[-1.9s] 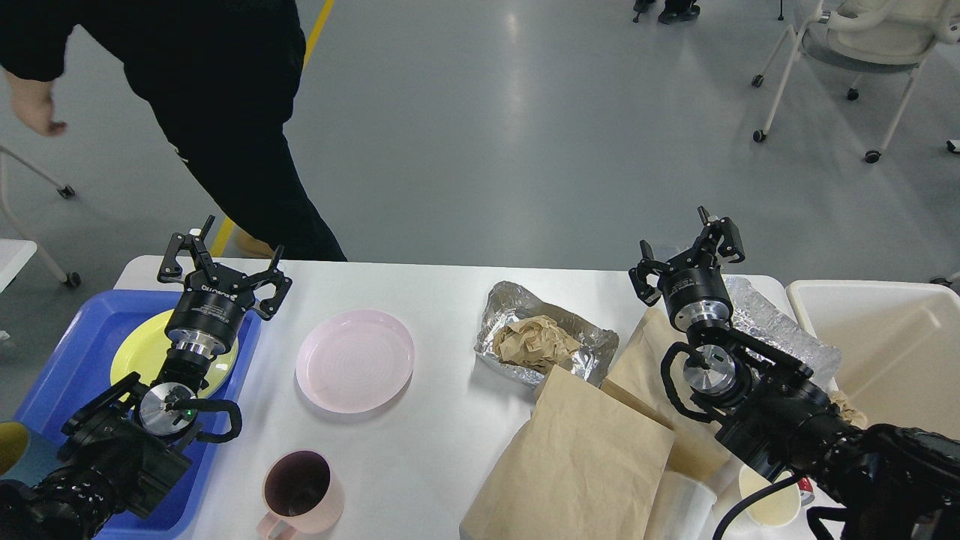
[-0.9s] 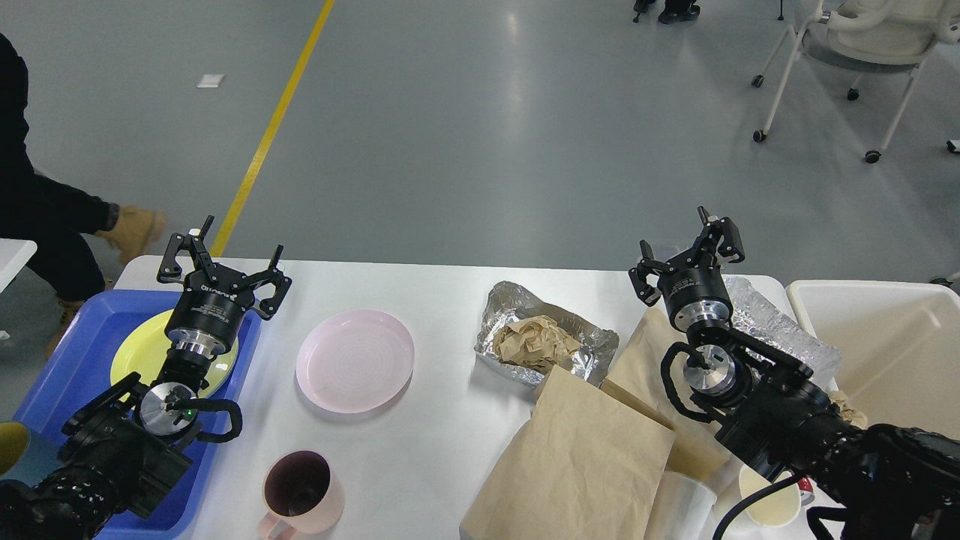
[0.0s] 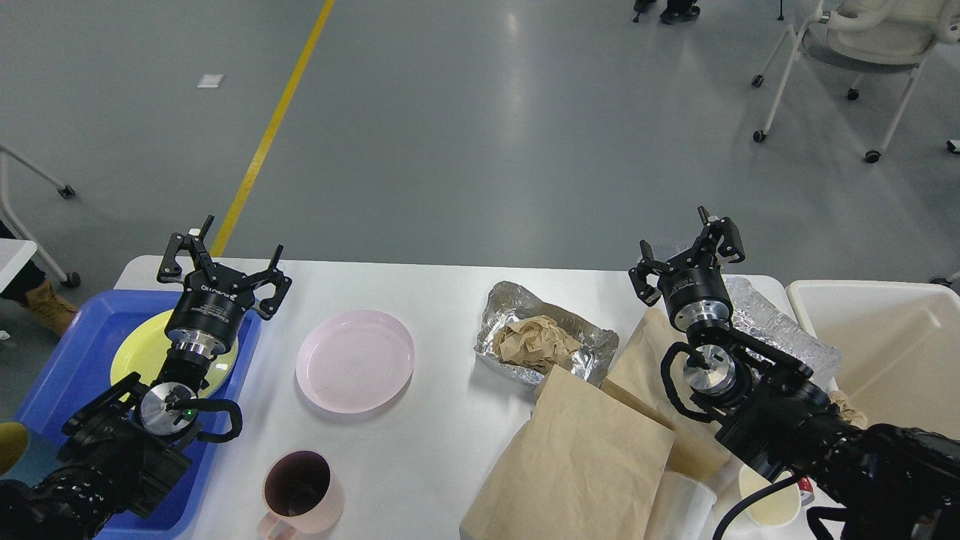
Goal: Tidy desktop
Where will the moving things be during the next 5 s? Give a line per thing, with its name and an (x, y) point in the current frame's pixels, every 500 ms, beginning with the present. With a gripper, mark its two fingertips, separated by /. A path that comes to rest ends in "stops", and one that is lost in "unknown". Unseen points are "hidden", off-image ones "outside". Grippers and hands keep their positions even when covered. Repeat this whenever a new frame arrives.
robot's left gripper: (217, 220)/(279, 247) (220, 219)/(280, 248) (250, 183)/(292, 229) (295, 86)/(276, 137) (309, 176)/(251, 185) (366, 321)/(301, 323) (368, 323)/(303, 325) (370, 329)/(306, 330) (372, 348)/(309, 350) (371, 357)/(307, 360) (374, 427)/(305, 434)

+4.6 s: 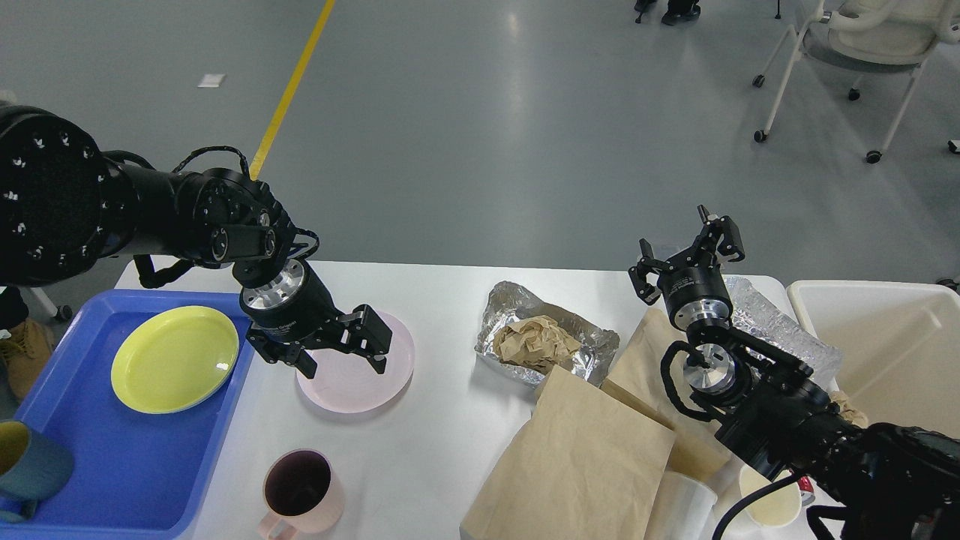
pink mug: (300, 494) (300, 494) (300, 494) (300, 494) (300, 494) (300, 494) (300, 494) (300, 494) (298, 497) (295, 486) (276, 427)
robot's left gripper: (377, 364)/(313, 367) (371, 431)/(302, 438) (275, 468)/(203, 456) (263, 470)/(197, 449) (287, 475)/(220, 464) (289, 490)/(225, 480) (289, 496)/(233, 488) (293, 502)/(248, 496) (278, 509)/(275, 508) (280, 490)/(280, 490) (255, 437)/(255, 437)

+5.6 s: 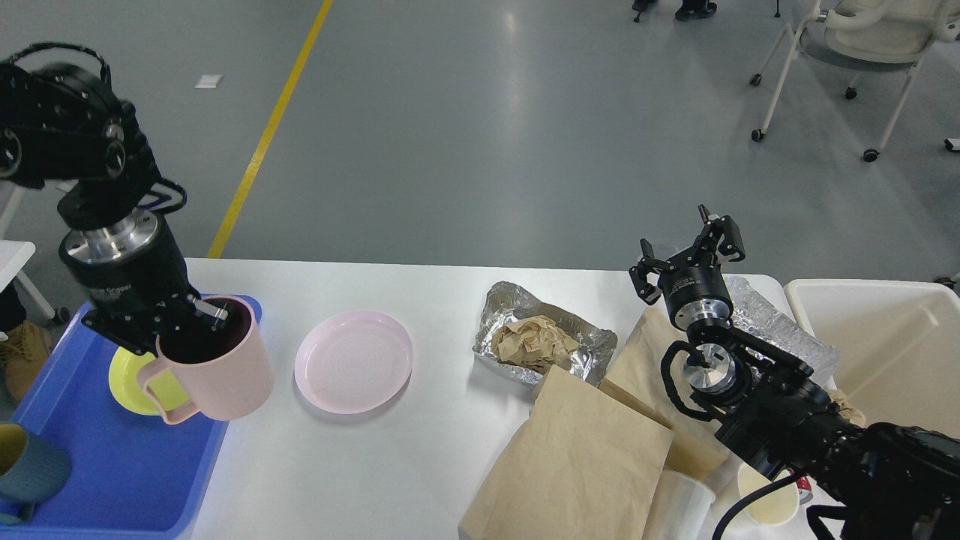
pink mug: (210, 360) (164, 433) (126, 465) (122, 475) (114, 480) stops
robot's left gripper: (196, 364)/(196, 364) (143, 436)/(143, 436) (104, 466)/(101, 466) (123, 471)/(58, 465) (59, 473)/outside (74, 390)/outside (174, 307)/(95, 317) (276, 378)/(219, 405) (312, 381)/(269, 413) (304, 376)/(276, 399) (300, 384)/(290, 392)

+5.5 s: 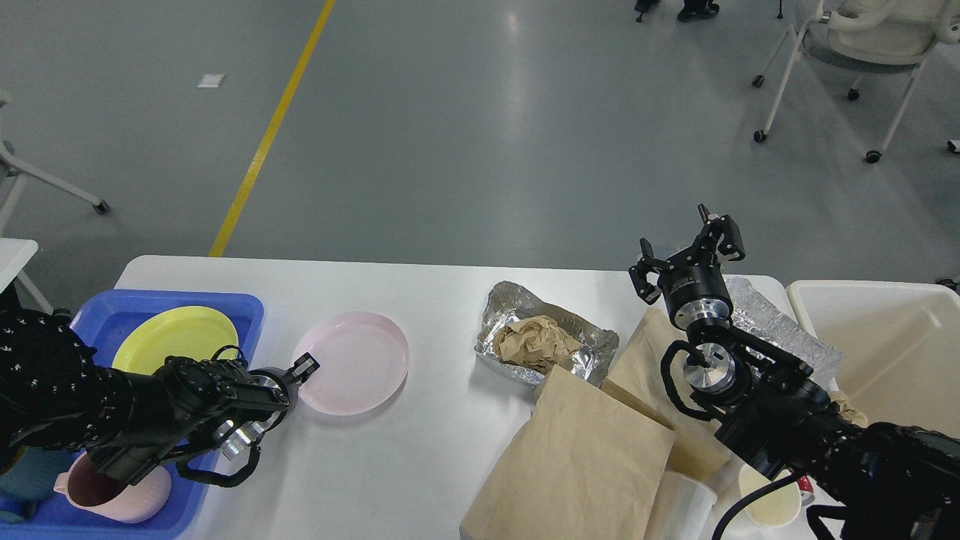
pink plate: (351, 363) (324, 352) (292, 344) (228, 320) (145, 335) (128, 335) (144, 342) (154, 350) (164, 354) (174, 359) (174, 359)
robot's left gripper: (289, 381)/(287, 382) (292, 387)/(292, 387) (273, 366)/(273, 366) (141, 268)/(141, 268) (56, 326)/(56, 326) (32, 351)/(32, 351) (64, 371)/(64, 371) (87, 364)/(79, 369) (101, 360)/(80, 373) (123, 324)/(71, 363) (133, 324)/(80, 368)

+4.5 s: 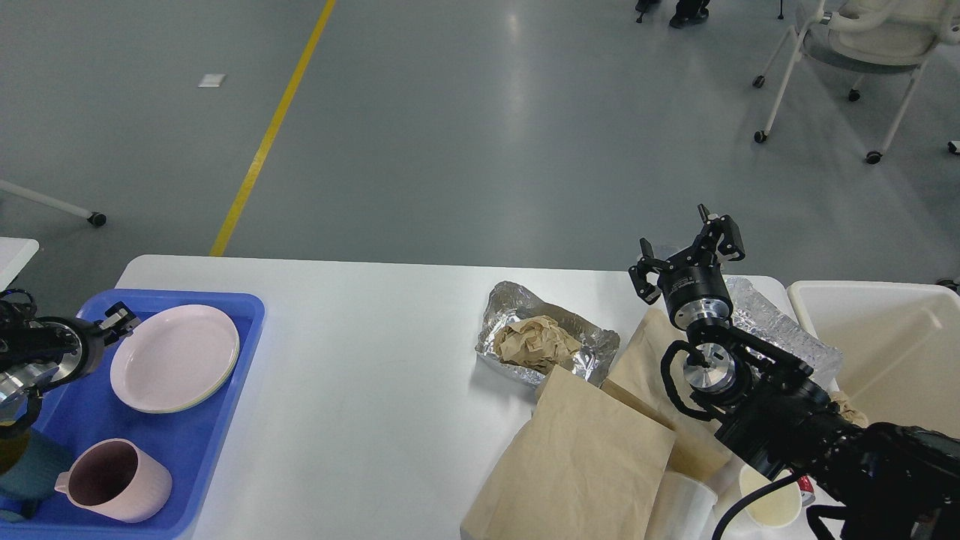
robot's left gripper: (122, 325)/(72, 363) (133, 324)/(79, 368) (151, 295)/(104, 342) (200, 251)/(165, 304) (230, 188)/(208, 247) (225, 105)/(248, 169) (217, 86)/(249, 147) (246, 95)/(286, 150) (256, 103)/(296, 158) (267, 119)/(305, 173) (274, 197)/(309, 244)

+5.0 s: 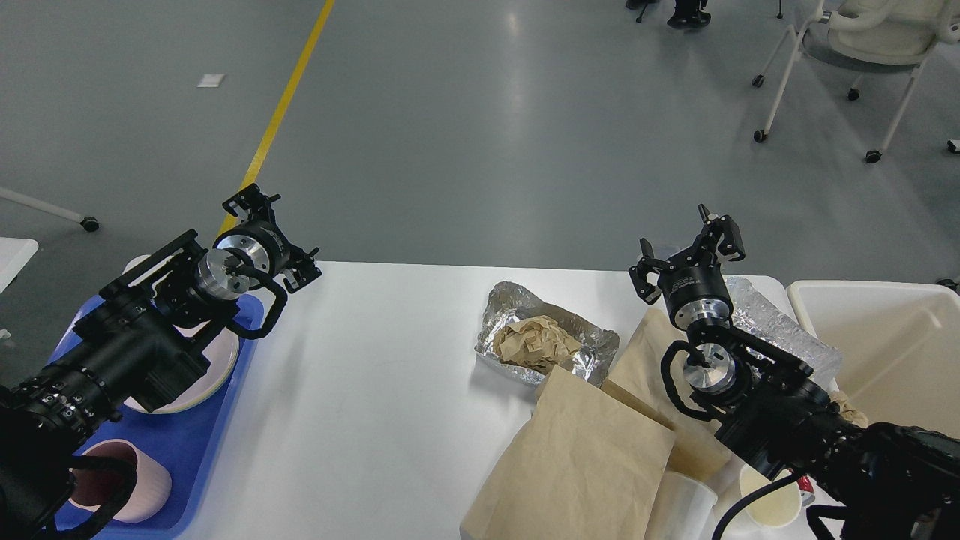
robot's left gripper: (276, 201)/(310, 249) (253, 203)/(293, 245) (214, 187)/(266, 221) stops
robot's right gripper: (696, 204)/(644, 235) (696, 204)/(644, 235) (696, 204)/(644, 235) (696, 204)/(644, 235) (696, 204)/(644, 236) (695, 204)/(643, 236) (692, 131)/(644, 173) outside/(678, 51) (609, 78)/(643, 128) (532, 307)/(604, 318) (554, 366)/(623, 402)

